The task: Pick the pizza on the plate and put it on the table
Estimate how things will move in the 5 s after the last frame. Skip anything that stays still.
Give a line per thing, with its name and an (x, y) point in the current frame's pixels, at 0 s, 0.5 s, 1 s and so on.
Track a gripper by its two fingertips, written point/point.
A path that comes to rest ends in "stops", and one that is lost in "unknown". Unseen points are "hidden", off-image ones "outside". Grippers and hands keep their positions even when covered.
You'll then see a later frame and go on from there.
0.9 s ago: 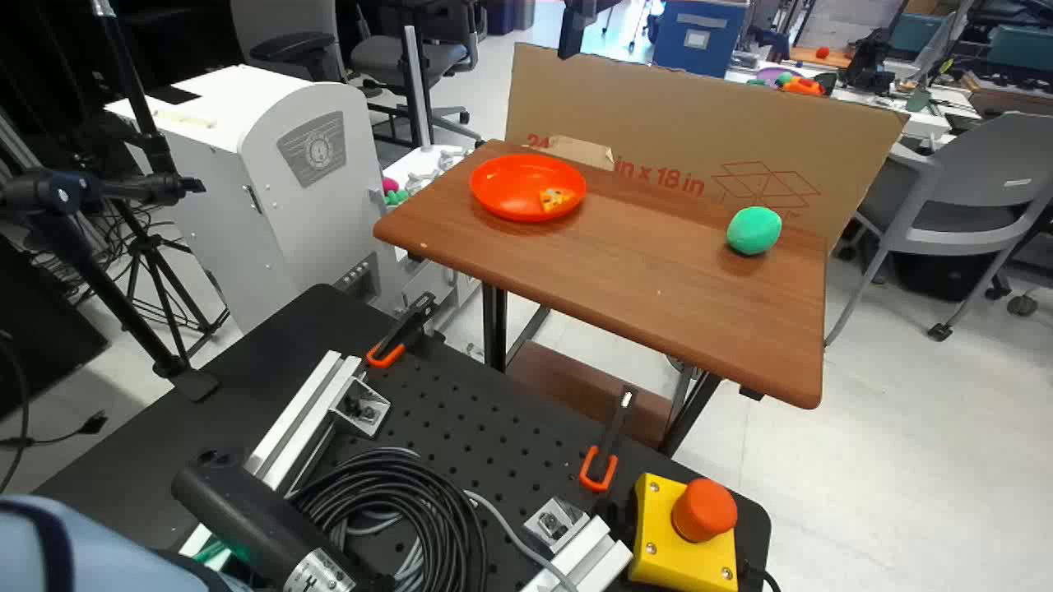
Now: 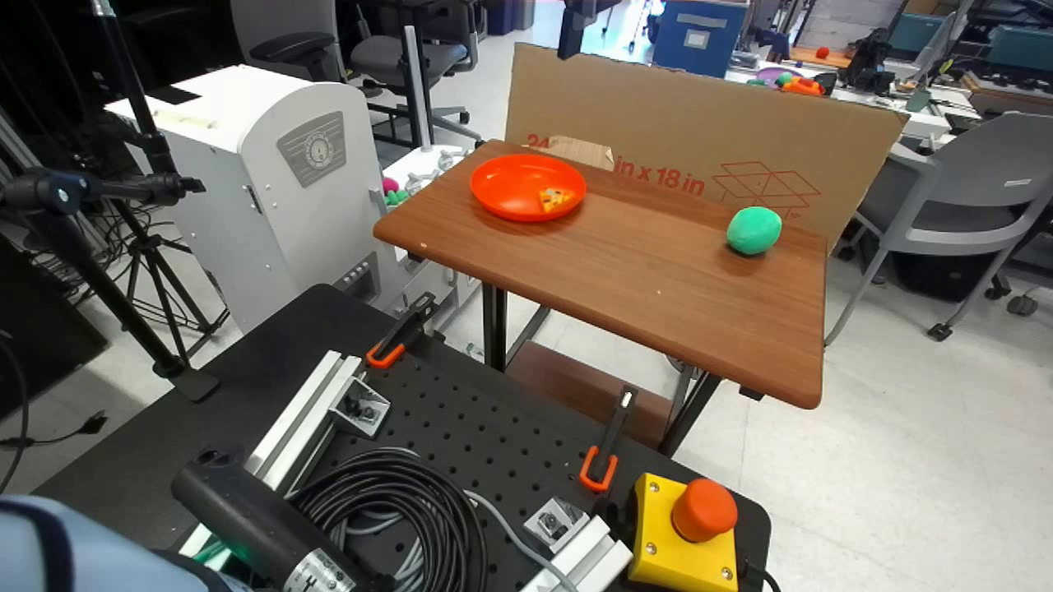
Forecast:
toy pizza slice: (555, 199) (555, 199) (555, 199) (555, 199) (555, 199) (555, 199) (547, 197) (533, 192) (532, 169) (570, 155) (651, 196)
gripper: (566, 54)/(496, 10) (578, 63)/(512, 34) (586, 106)/(532, 81) (596, 160)/(548, 141) (584, 179)/(541, 164) (572, 196)/(532, 180) (567, 200)/(534, 187) (556, 199)/(533, 189) (529, 170)/(507, 158) (589, 155)/(565, 141) (682, 203)/(657, 186)

